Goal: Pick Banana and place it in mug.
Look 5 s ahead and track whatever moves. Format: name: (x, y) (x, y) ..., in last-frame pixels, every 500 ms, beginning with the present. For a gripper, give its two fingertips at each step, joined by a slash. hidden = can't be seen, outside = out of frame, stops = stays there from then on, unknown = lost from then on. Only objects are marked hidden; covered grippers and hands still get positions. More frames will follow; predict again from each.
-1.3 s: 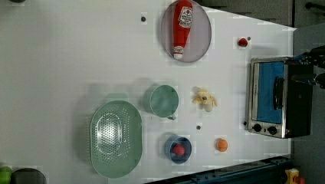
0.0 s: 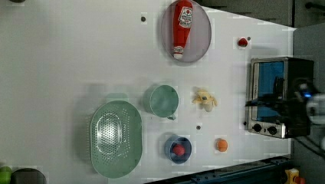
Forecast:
peeled toy banana: (205, 100) (205, 100) (205, 100) (203, 100) (214, 97) (260, 100) (265, 100) (208, 117) (173, 121) (167, 111) (166, 107)
black robot gripper: (246, 105)/(248, 103) (222, 102)/(225, 101) (205, 102)/(207, 101) (199, 101)/(202, 100) (211, 97)/(213, 96) (256, 101)/(258, 99) (261, 101)/(264, 100) (204, 118)/(206, 116) (169, 122)/(170, 120) (166, 111)/(173, 116) (173, 101)/(188, 113)

